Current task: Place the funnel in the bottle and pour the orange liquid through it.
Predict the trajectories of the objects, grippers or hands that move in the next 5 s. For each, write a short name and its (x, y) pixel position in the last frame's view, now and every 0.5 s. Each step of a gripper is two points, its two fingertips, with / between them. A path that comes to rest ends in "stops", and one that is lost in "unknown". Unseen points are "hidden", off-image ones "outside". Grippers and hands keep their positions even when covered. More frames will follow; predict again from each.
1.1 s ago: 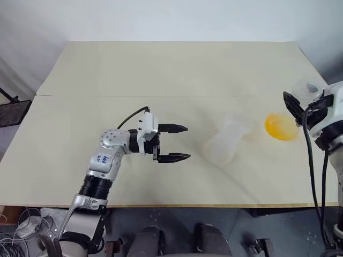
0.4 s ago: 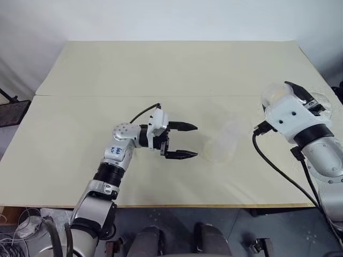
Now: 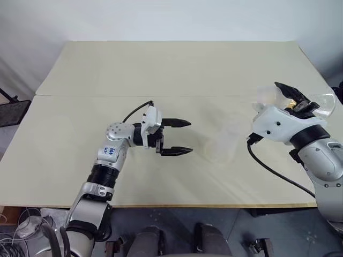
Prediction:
clear plastic bottle: (298, 100) (296, 96) (294, 92) (299, 86) (299, 85) (299, 85) (296, 86) (293, 85) (292, 84) (292, 82) (299, 84)
right gripper: (275, 82)/(263, 110) (263, 85)/(257, 115) (255, 89)/(254, 119) (257, 86)/(259, 116) (256, 86)/(259, 116) (256, 87)/(259, 117) (253, 90)/(258, 119) (249, 92)/(257, 119) (249, 91)/(258, 118) (248, 91)/(258, 116) (263, 78)/(260, 111)

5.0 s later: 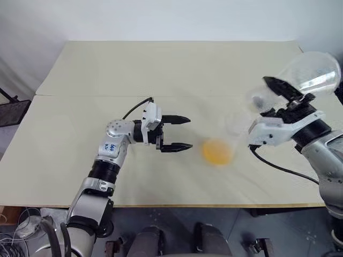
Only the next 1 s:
clear plastic bottle: (299, 84) (308, 104) (305, 128)
right gripper: (263, 78)/(260, 111) (301, 86)/(335, 88) (309, 104)/(340, 106)

